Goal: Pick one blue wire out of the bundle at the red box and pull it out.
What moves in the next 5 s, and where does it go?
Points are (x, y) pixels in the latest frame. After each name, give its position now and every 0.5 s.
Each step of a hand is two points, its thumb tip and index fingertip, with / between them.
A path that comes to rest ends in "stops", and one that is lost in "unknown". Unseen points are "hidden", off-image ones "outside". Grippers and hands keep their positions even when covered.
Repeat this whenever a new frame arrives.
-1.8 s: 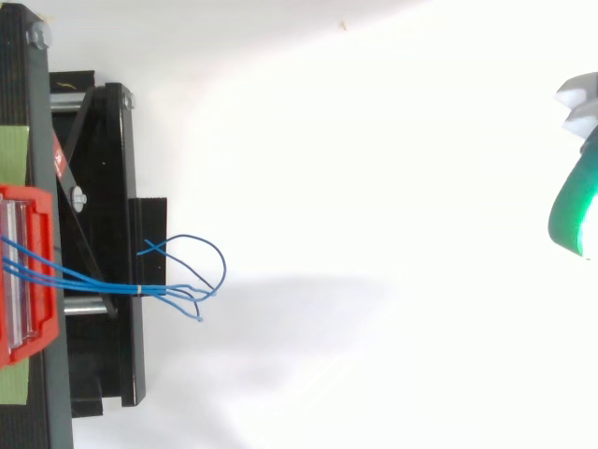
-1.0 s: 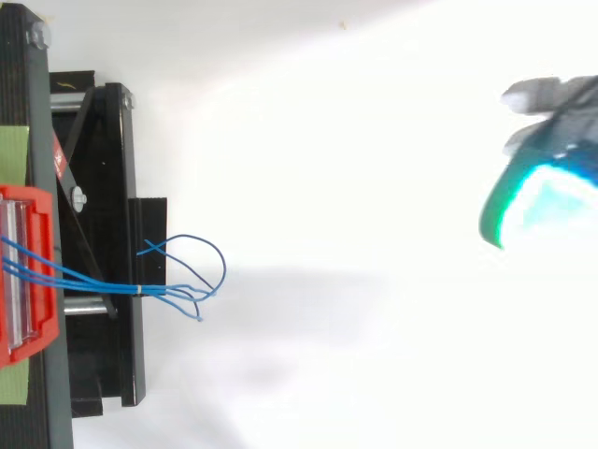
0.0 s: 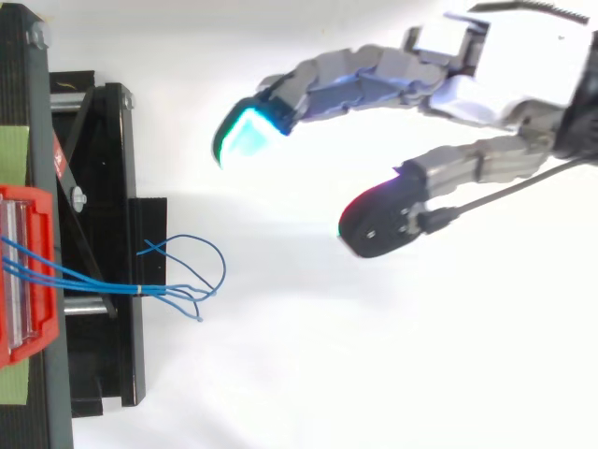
five-fingered robot hand: (344, 229)/(226, 159) (259, 279)/(171, 226) (189, 325)/(126, 286) (182, 354)/(120, 318) (179, 355)/(119, 324) (166, 341)/(121, 318) (154, 332)/(121, 315) (147, 322)/(120, 309) (136, 311)/(117, 303) (132, 306)/(115, 306) (130, 304)/(113, 311)

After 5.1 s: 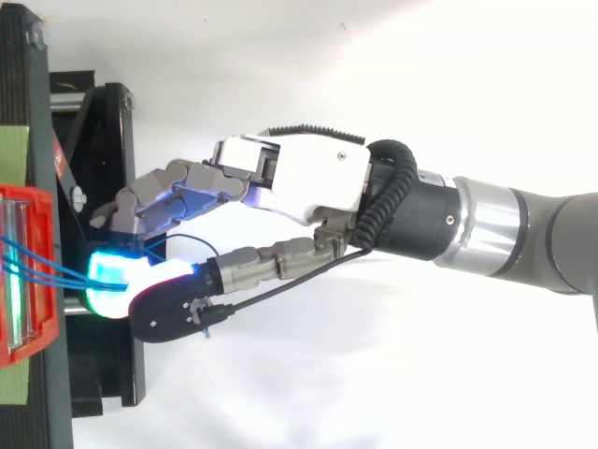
bundle of blue wires: (119, 282) (120, 284) (121, 286) (125, 289) (128, 289) (131, 292) (134, 297) (133, 287) (137, 280) (141, 272) (146, 269)
five-fingered robot hand: (130, 304)/(112, 311) (129, 306)/(113, 314) (129, 308)/(114, 317) (132, 315)/(118, 322) (135, 315)/(120, 320) (141, 322)/(122, 318) (144, 331)/(125, 325) (141, 319)/(125, 316) (145, 313)/(131, 307) (149, 305)/(137, 298) (156, 305)/(140, 292)

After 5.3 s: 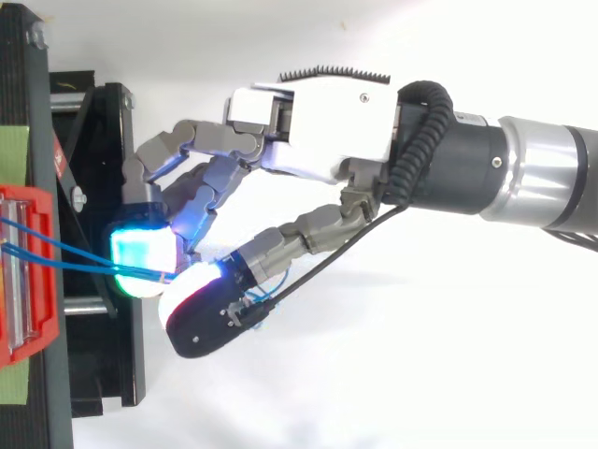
bundle of blue wires: (149, 273) (150, 268) (150, 268) (150, 270) (151, 271) (148, 268) (153, 271) (168, 285) (157, 285) stops
five-fingered robot hand: (164, 314)/(139, 291) (154, 297)/(138, 288) (154, 299)/(142, 288) (155, 300)/(142, 288) (153, 297)/(141, 288) (153, 298)/(143, 287) (152, 300)/(145, 291) (150, 314)/(148, 304) (150, 313)/(141, 302) (150, 308)/(135, 300) (144, 298)/(136, 300)

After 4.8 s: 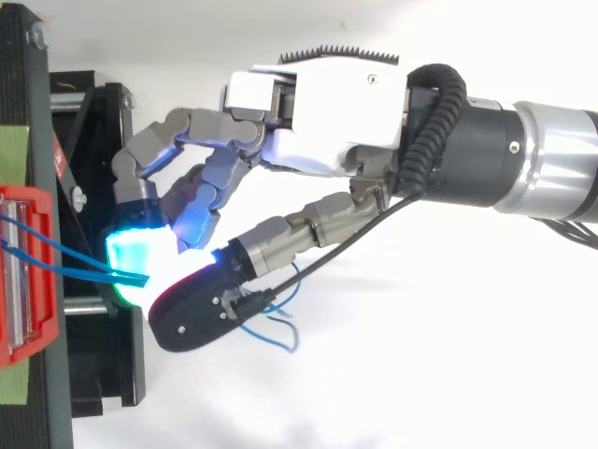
bundle of blue wires: (153, 283) (157, 286) (160, 288) (162, 287) (156, 280) (153, 274) (150, 276) (147, 283) (146, 287) (138, 282) (147, 284)
five-fingered robot hand: (148, 304)/(136, 300) (139, 290)/(136, 300) (142, 283)/(135, 303) (153, 301)/(139, 305) (154, 315)/(148, 300) (152, 313)/(140, 301) (152, 318)/(134, 305) (155, 325)/(135, 309) (157, 328)/(135, 310) (158, 325)/(130, 308) (159, 322)/(133, 307)

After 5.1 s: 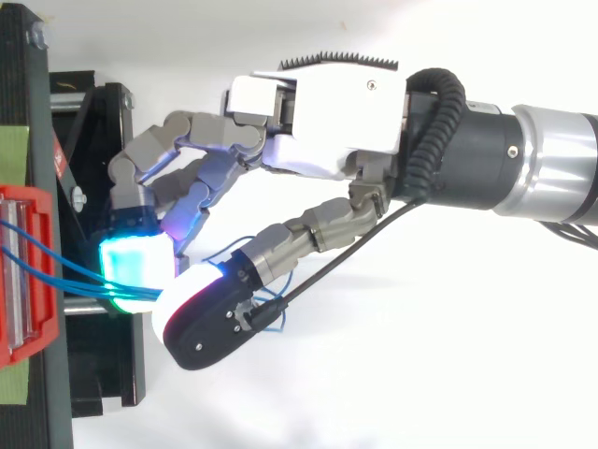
five-fingered robot hand: (159, 322)/(134, 307) (159, 323)/(136, 305) (163, 327)/(141, 305) (159, 321)/(146, 304) (158, 320)/(146, 303) (159, 320)/(145, 303) (163, 322)/(142, 303) (159, 319)/(141, 302) (163, 327)/(136, 306) stops

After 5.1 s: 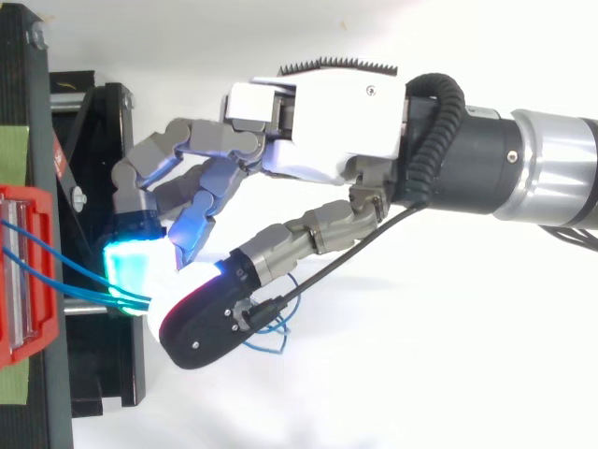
bundle of blue wires: (153, 295) (150, 294) (147, 294) (143, 294) (142, 293) (141, 294) (139, 295) (141, 295) (144, 294) (139, 289) (138, 296)
five-fingered robot hand: (154, 318)/(136, 310) (157, 319)/(140, 310) (160, 320)/(144, 310) (159, 318)/(136, 311) (160, 319)/(142, 309) (164, 320)/(138, 307) (168, 321)/(134, 305) (166, 322)/(137, 309) (162, 323)/(141, 313) stops

